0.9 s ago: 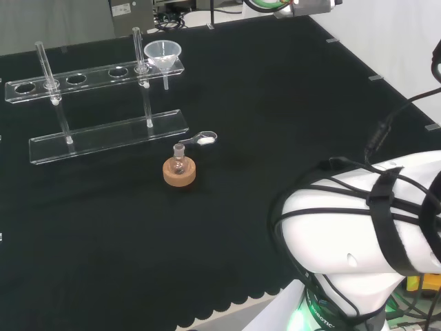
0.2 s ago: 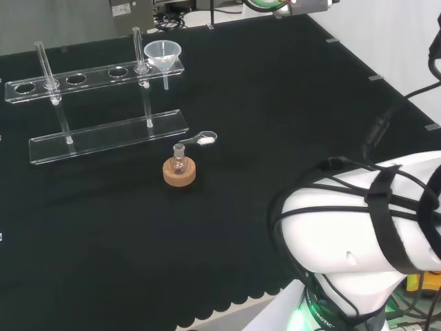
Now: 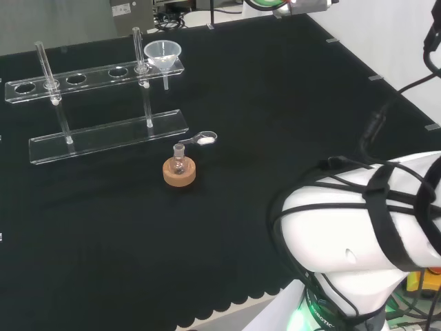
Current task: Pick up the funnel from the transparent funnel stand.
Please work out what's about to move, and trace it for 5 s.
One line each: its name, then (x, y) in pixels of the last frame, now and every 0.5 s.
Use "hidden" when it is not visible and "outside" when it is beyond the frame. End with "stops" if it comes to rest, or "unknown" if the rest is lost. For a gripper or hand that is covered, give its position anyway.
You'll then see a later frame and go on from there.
robot's hand: outside outside outside outside (178, 13) (173, 28) (172, 36) (158, 38) (158, 41) (155, 45) (153, 49)

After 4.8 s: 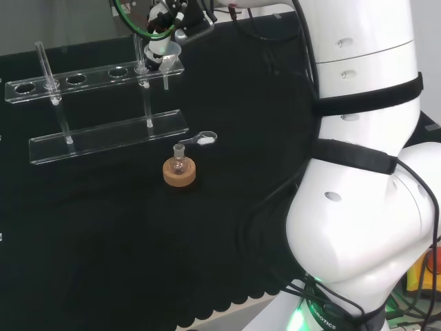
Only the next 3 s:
robot's hand: (154, 48) (151, 49) (154, 53) (156, 54) (157, 54) (159, 56) (167, 48)

